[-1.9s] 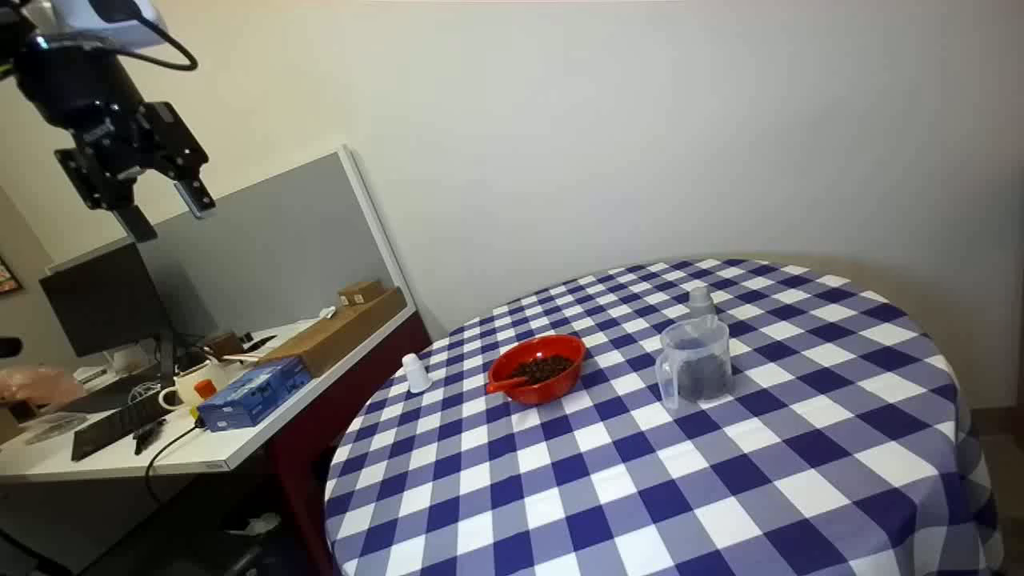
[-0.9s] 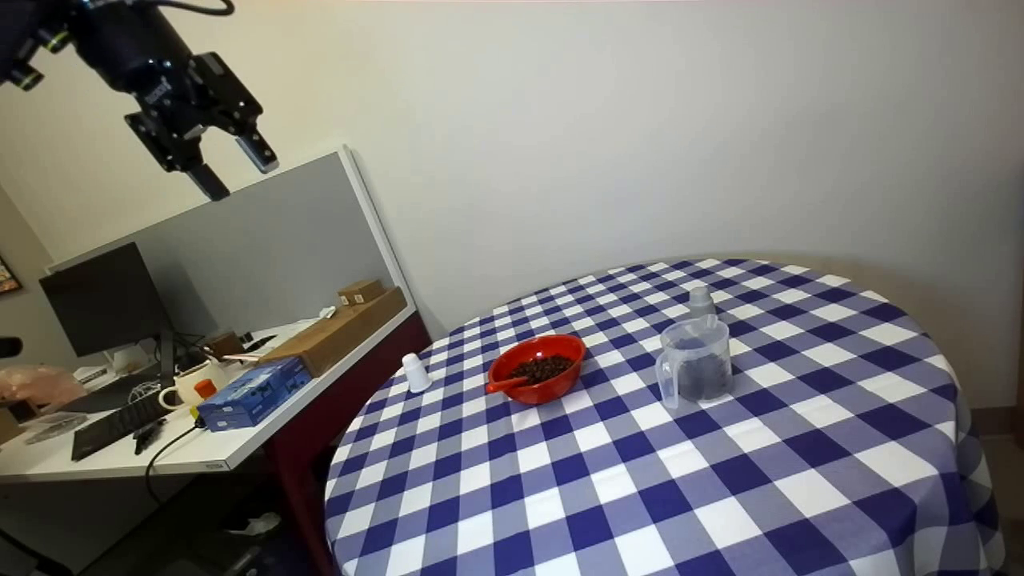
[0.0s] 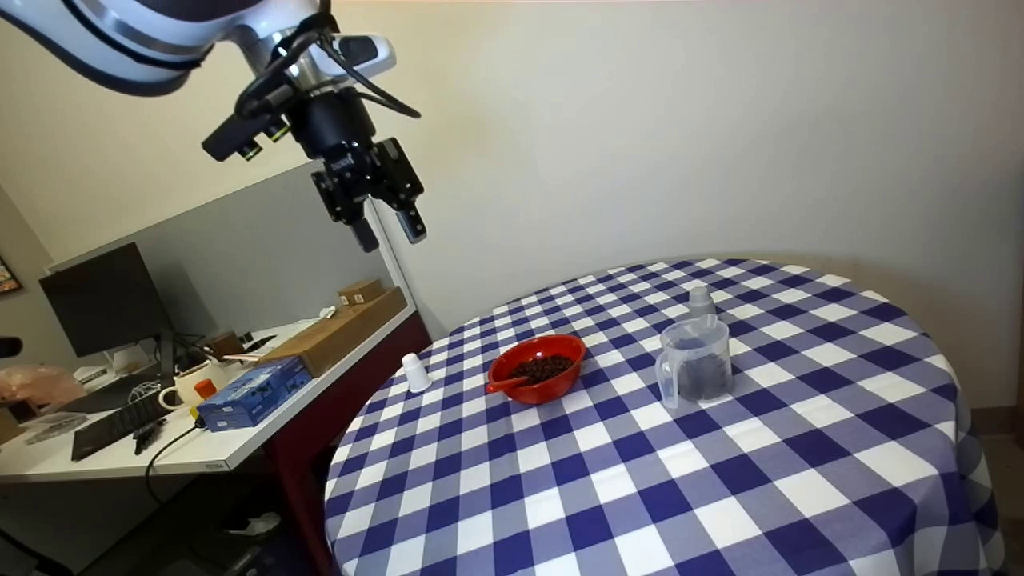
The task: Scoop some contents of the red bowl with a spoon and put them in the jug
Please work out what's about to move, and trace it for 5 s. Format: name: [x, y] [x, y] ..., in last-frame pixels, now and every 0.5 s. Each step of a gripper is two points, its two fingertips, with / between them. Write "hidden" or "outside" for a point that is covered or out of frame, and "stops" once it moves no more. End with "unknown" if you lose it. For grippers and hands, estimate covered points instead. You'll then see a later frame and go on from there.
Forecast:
gripper: [420, 241]/[376, 250] [458, 273]/[416, 278] [484, 302]/[440, 308] [496, 332]/[451, 335] [511, 349]/[465, 352] [510, 365]/[465, 367] [519, 377]/[473, 380] [520, 389]/[475, 391] [507, 398]/[487, 398] [504, 399]/[493, 399] [505, 391]/[494, 392]

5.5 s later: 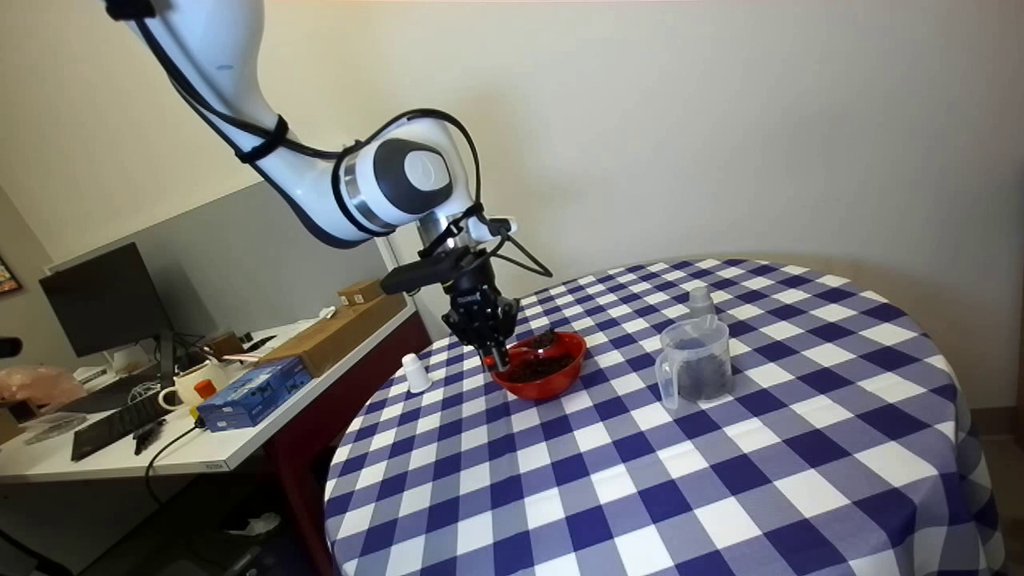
red-handled spoon: [520, 350] [519, 344] [518, 338] [515, 336] [508, 350] [508, 355] [509, 355] [510, 364] [512, 374] stops
gripper: [504, 370]/[494, 371] [504, 356]/[494, 357] [506, 346]/[496, 348] [498, 357]/[488, 358] [488, 376]/[477, 376] [492, 376]/[482, 377] [494, 376]/[483, 377] [494, 384]/[483, 385] [495, 397]/[484, 397] [500, 391]/[490, 392] [506, 372]/[495, 374]

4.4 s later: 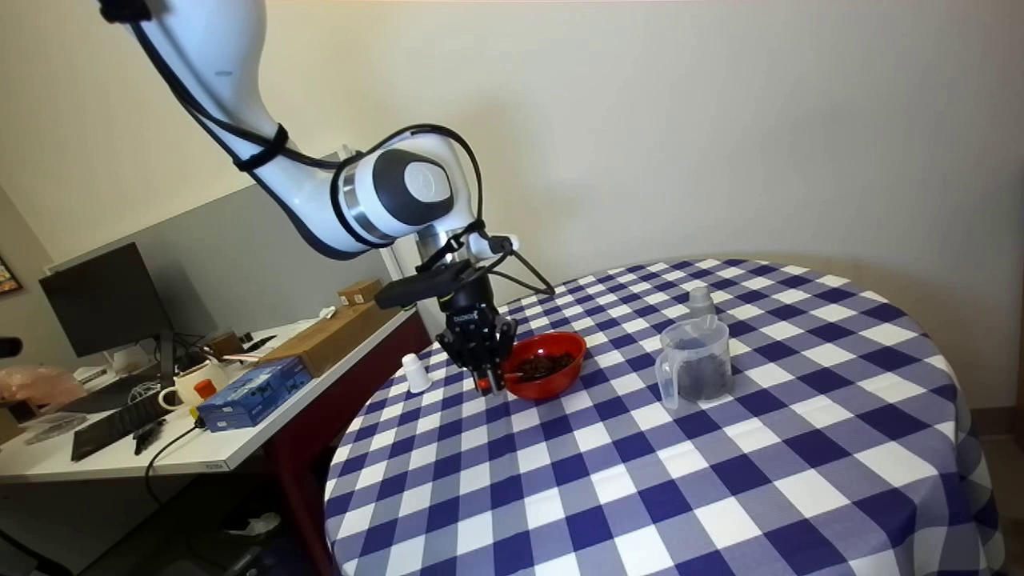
red-handled spoon: [515, 374] [518, 372] [521, 370] [523, 366] [526, 357] [525, 348] [517, 337] [504, 325] [513, 316] [528, 308] [542, 300]
gripper: [499, 394]/[489, 395] [505, 376]/[495, 377] [504, 381]/[494, 382] [505, 385]/[495, 386] [511, 371]/[500, 372] [513, 369]/[503, 370] [503, 352]/[493, 354] [488, 343]/[478, 345] [499, 335]/[488, 337] [513, 329]/[502, 331] [526, 321]/[515, 323]

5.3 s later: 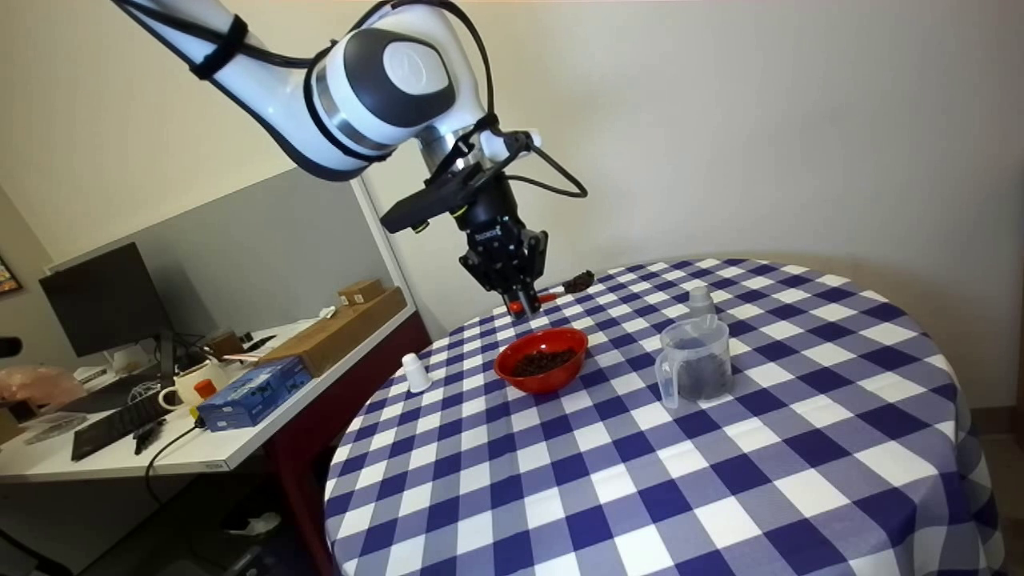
red-handled spoon: [552, 294] [575, 290] [598, 290] [612, 297] [623, 303] [630, 305] [637, 310] [648, 317] [655, 319] [661, 319] [669, 311]
gripper: [535, 317]/[523, 319] [555, 313]/[543, 315] [577, 316]/[565, 316] [589, 323]/[576, 324] [597, 333]/[583, 333] [606, 333]/[593, 333] [615, 335]/[601, 335] [622, 346]/[608, 346] [632, 351]/[618, 351] [638, 347]/[623, 348] [652, 337]/[636, 339]

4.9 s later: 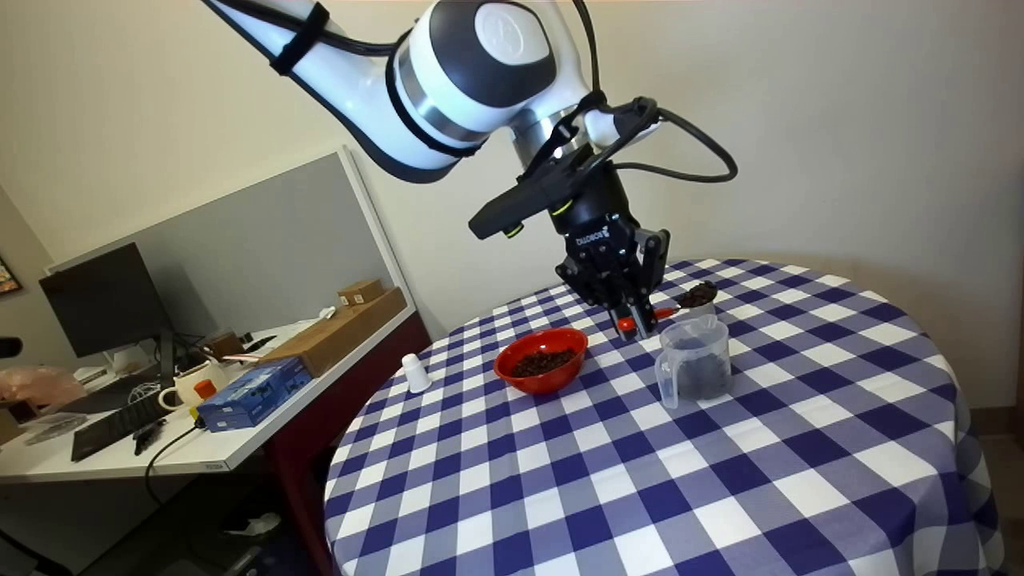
gripper: [650, 337]/[635, 339] [657, 339]/[641, 343] [661, 336]/[645, 341] [667, 332]/[651, 339] [675, 330]/[659, 337] stops

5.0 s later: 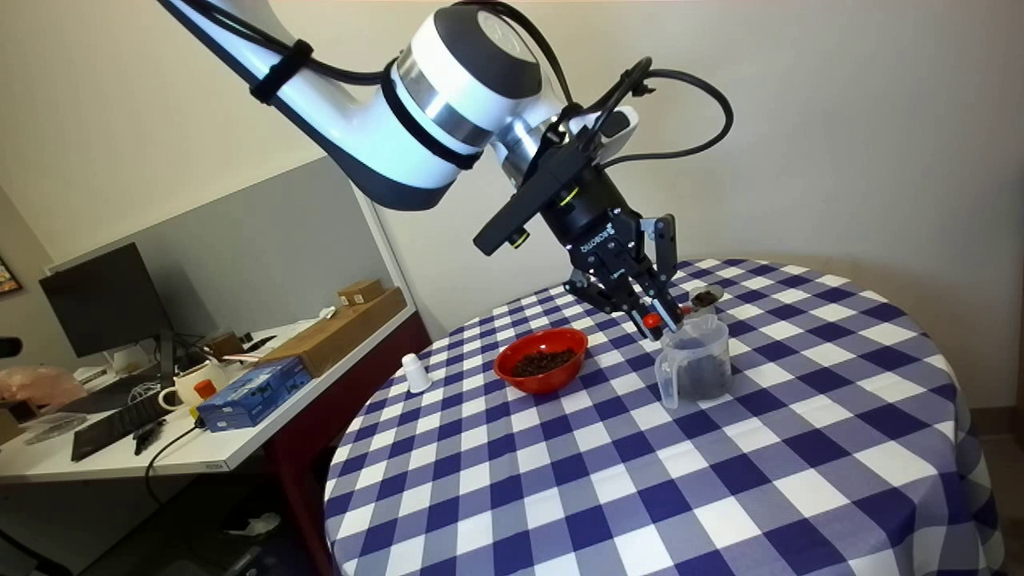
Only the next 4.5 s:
red-handled spoon: [683, 309] [683, 309] [681, 308] [678, 306] [678, 305] [681, 299] [683, 293] stops
gripper: [678, 330]/[662, 338] [678, 330]/[662, 338] [678, 327]/[661, 336] [674, 324]/[658, 333] [677, 320]/[661, 330] [681, 313]/[666, 324] [684, 305]/[669, 317] [688, 298]/[673, 311] stops

